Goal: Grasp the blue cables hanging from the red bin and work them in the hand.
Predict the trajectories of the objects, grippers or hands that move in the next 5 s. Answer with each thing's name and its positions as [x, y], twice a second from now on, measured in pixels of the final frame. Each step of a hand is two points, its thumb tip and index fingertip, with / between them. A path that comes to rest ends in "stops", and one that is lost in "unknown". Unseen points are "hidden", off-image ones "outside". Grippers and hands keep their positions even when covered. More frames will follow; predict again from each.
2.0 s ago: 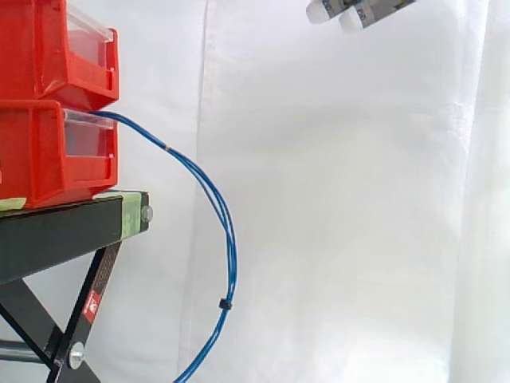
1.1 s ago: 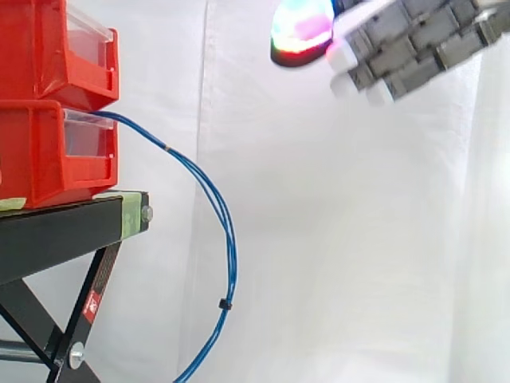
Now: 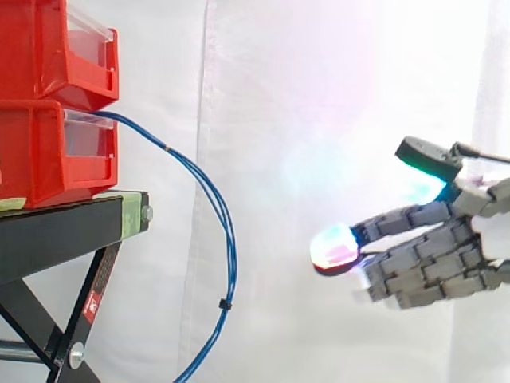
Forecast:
blue cable bundle: [226, 221] [226, 221] [226, 221] [225, 223] [213, 230] [214, 232] [215, 234] [222, 232] [248, 218] [310, 175] [363, 126]
five-fingered robot hand: [396, 172]/[316, 251] [335, 136]/[261, 212] [274, 182]/[208, 242] [228, 179]/[168, 238] [199, 167]/[147, 226] [203, 185]/[148, 256] [209, 197]/[150, 277] [217, 191]/[157, 279] [235, 153]/[180, 255] [262, 118]/[211, 222] [298, 76]/[246, 185]

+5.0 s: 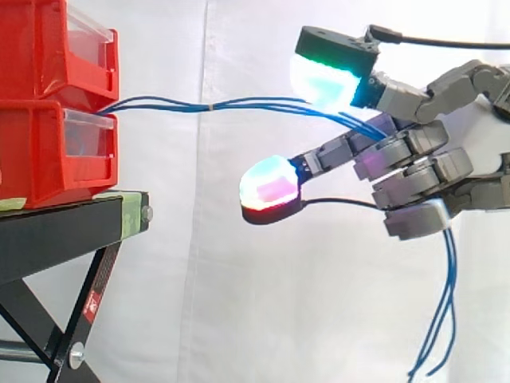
blue cable bundle: [363, 128] [366, 109] [359, 79] [344, 50] [334, 32] [323, 12] [313, 5] [324, 18] [313, 10] [316, 10] [322, 14]
five-fingered robot hand: [297, 77]/[245, 187] [306, 56]/[258, 165] [304, 35]/[265, 133] [292, 10]/[261, 98] [286, 0]/[257, 76] [272, 0]/[249, 48] [257, 2]/[241, 29] [259, 7]/[248, 54] [251, 2]/[243, 41] [248, 6]/[241, 41] [245, 16]/[240, 48]

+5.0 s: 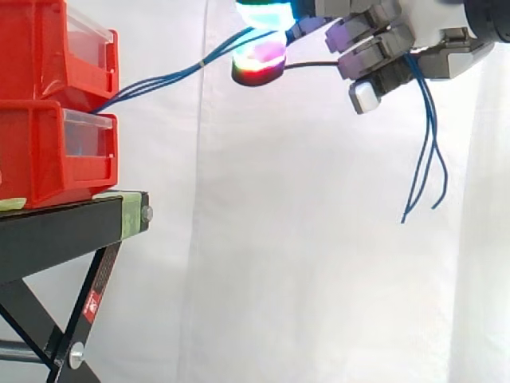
blue cable bundle: [322, 14] [323, 12] [324, 13] [320, 8] [316, 4] [313, 0] [319, 0] [331, 1] [339, 15] [339, 13] [339, 9]
five-fingered robot hand: [245, 16]/[240, 48] [243, 10]/[237, 48] [251, 0]/[241, 49] [247, 0]/[238, 36] [242, 0]/[235, 24] [239, 0]/[233, 14] [243, 0]/[237, 16] [248, 0]/[242, 19] [253, 27]/[246, 58] [252, 12]/[244, 60] [262, 2]/[250, 52]

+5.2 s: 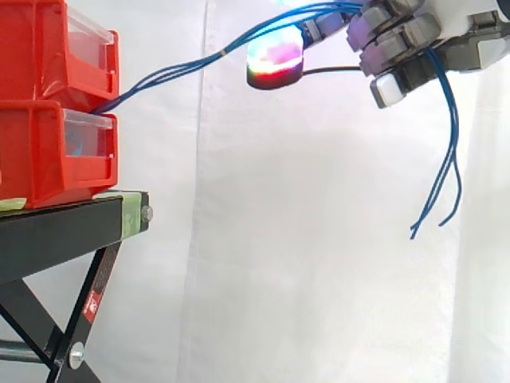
blue cable bundle: [339, 8] [329, 21] [327, 62] [320, 77] [314, 77] [322, 93] [329, 102] [329, 99] [331, 98] [334, 97] [335, 100]
five-fingered robot hand: [267, 0]/[253, 49] [237, 13]/[235, 53] [218, 47]/[220, 88] [182, 48]/[186, 89] [153, 42]/[158, 83] [156, 58]/[162, 95] [165, 70]/[169, 103] [173, 75]/[172, 105] [177, 77]/[173, 105] [180, 79]/[175, 105] [182, 82]/[174, 109]

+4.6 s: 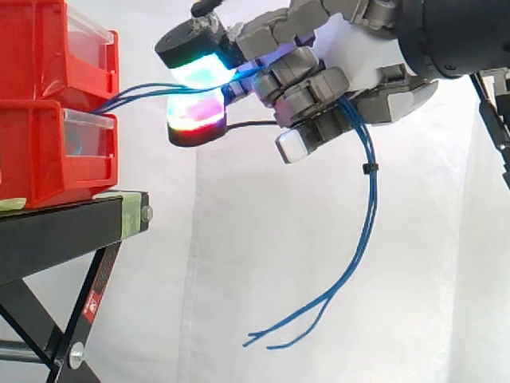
blue cable bundle: [335, 97] [335, 101] [336, 105] [335, 107] [334, 109] [336, 109] [338, 119] [342, 114] [342, 95] [338, 75] [336, 58]
five-fingered robot hand: [180, 79]/[175, 105] [182, 82]/[174, 110] [184, 86]/[172, 115] [178, 65]/[176, 111] [174, 48]/[182, 107] [183, 66]/[188, 109] [192, 78]/[200, 120] [203, 80]/[214, 121] [205, 72]/[215, 109] [200, 64]/[209, 96] [198, 58]/[204, 86]

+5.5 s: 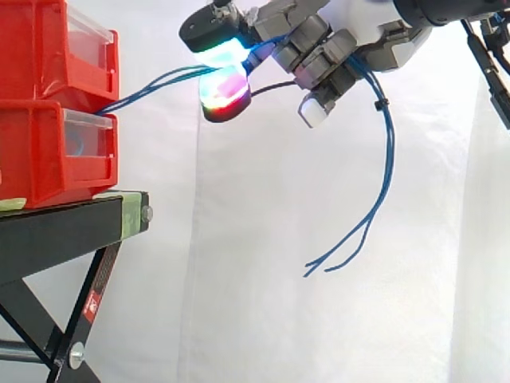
blue cable bundle: [339, 52] [338, 51] [335, 56] [334, 58] [333, 59] [332, 60] [330, 65] [326, 71] [322, 67] [316, 56] [311, 47]
five-fingered robot hand: [202, 61]/[206, 87] [203, 57]/[203, 83] [204, 64]/[195, 90] [201, 66]/[191, 94] [199, 64]/[189, 95] [199, 62]/[186, 96] [191, 53]/[188, 93] [183, 42]/[190, 89] [177, 33]/[191, 79] [172, 26]/[192, 64] [169, 21]/[192, 53]

